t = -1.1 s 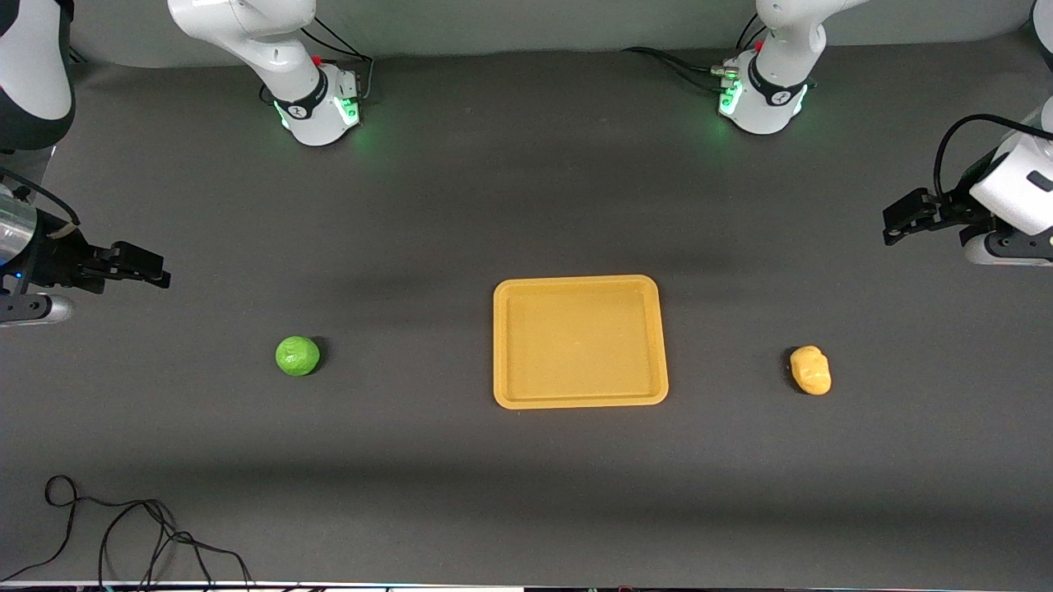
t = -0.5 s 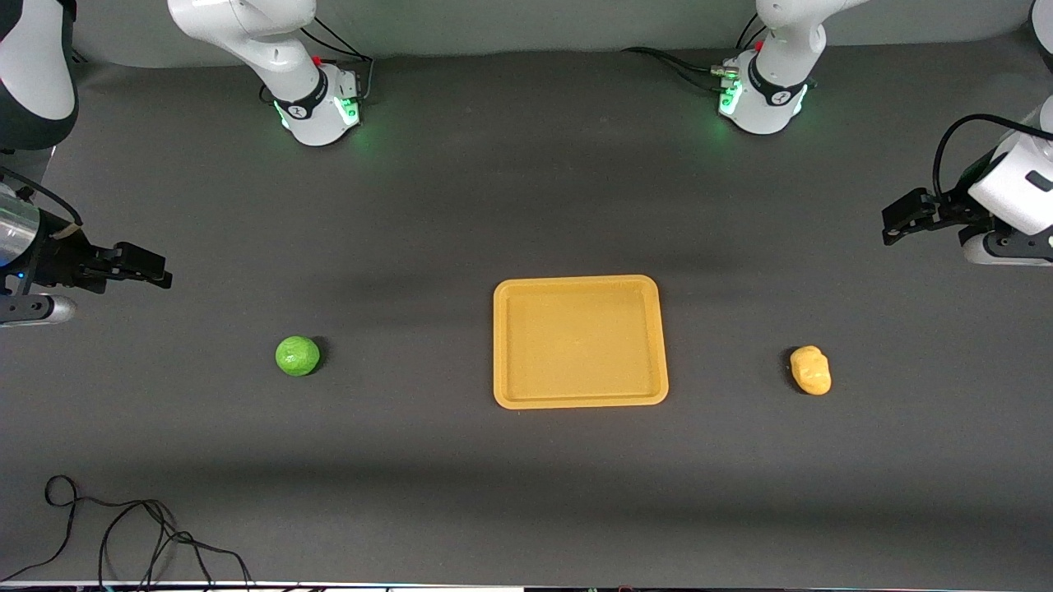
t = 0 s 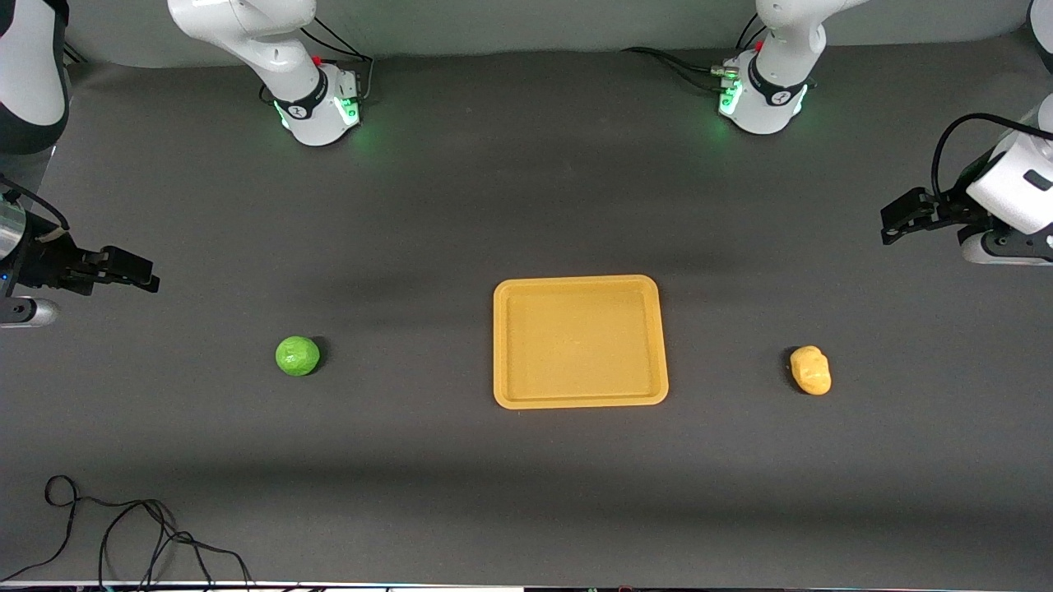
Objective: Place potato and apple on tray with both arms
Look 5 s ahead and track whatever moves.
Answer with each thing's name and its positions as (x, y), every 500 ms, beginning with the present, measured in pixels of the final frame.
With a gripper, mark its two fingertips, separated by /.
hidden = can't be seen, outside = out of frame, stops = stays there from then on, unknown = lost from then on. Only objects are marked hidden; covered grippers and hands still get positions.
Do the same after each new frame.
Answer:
green apple: (296, 355) (296, 355) (296, 355) (296, 355) (296, 355) (294, 355) (290, 355) (324, 362) (364, 370) (417, 364) (499, 342)
yellow potato: (810, 370) (810, 370) (810, 370) (810, 370) (810, 370) (745, 350) (655, 321) (639, 325) (637, 335) stops
robot's left gripper: (887, 239)/(958, 240) (887, 239)/(957, 240) (874, 259)/(939, 261) (822, 335)/(874, 338) (786, 367)/(829, 365) (784, 373)/(810, 370) (661, 332)/(686, 327) (625, 322)/(650, 318) (618, 329)/(658, 322) (647, 356)/(691, 344) (787, 375)/(842, 361)
robot's right gripper: (94, 289)/(155, 287) (123, 303)/(178, 300) (195, 334)/(245, 330) (249, 344)/(293, 339) (270, 353)/(311, 349) (275, 357)/(307, 354) (261, 348)/(298, 345) (359, 354)/(397, 357) (371, 364)/(409, 367) (373, 362)/(411, 367) (491, 326)/(528, 328)

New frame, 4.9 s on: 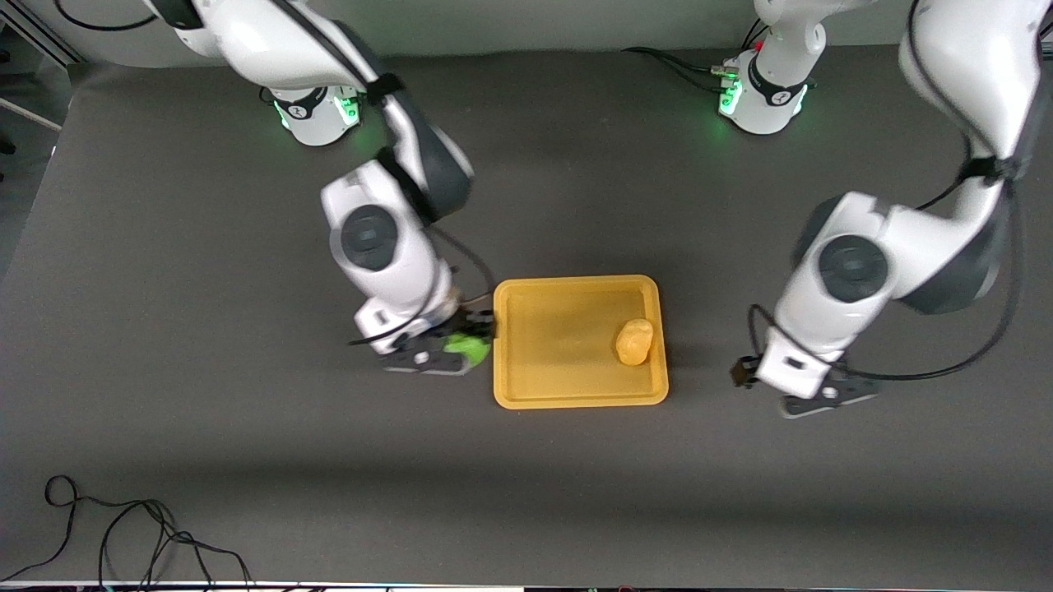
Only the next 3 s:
green apple: (467, 345) (563, 335) (558, 344) stops
robot's left gripper: (747, 382)/(800, 367) (882, 331)/(942, 326) (895, 317)/(959, 313) (897, 316)/(962, 311) (894, 313)/(960, 309) stops
robot's right gripper: (445, 337)/(483, 339) (545, 335)/(579, 339) (541, 336)/(573, 341) (534, 334)/(577, 340) (468, 341)/(517, 350) (267, 329)/(323, 338) (141, 296)/(201, 301)

